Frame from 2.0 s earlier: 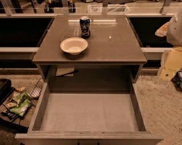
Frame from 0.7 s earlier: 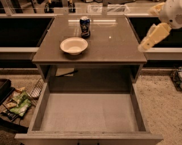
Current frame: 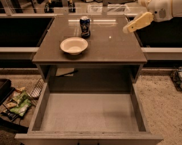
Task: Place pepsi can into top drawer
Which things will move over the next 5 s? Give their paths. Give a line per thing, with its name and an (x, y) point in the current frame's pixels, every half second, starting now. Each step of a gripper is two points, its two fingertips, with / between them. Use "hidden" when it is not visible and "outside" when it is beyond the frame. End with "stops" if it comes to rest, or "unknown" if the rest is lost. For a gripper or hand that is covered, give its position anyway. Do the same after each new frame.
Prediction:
blue pepsi can: (85, 27) (85, 27) (85, 27) (85, 27) (85, 27) (85, 27) (85, 27) (83, 25) (88, 20) (94, 14) (104, 23)
robot gripper with yellow fingers: (125, 30)/(139, 2) (121, 28)/(137, 1) (115, 27)/(133, 2) (101, 27)/(119, 7) (88, 28)/(106, 13) (81, 28)/(97, 16) (74, 28)/(88, 18) (76, 23)/(80, 18) (80, 17)/(84, 12) (85, 11)/(89, 5) (96, 21)/(100, 14)

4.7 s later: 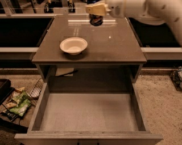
blue pepsi can: (95, 12) (109, 29) (122, 46) (130, 61) (129, 69) (126, 78) (125, 89) (124, 99) (123, 104) (122, 106) (121, 109)
robot gripper with yellow fingers: (87, 9)/(91, 3) (101, 28)/(105, 19) (116, 47)/(119, 36) (125, 62)/(127, 49) (124, 71)/(126, 59) (122, 80)/(123, 68) (120, 91)/(121, 79) (120, 102)/(121, 89) (119, 108)/(119, 94) (118, 111)/(117, 95) (119, 115)/(116, 93)

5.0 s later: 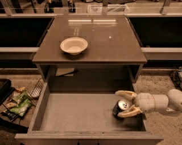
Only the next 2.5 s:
robot gripper with yellow fingers: (119, 115)/(116, 93) (123, 110)/(116, 84) (128, 105)/(116, 74) (133, 94)/(120, 59) (140, 73)/(131, 35) (144, 67)/(155, 25)

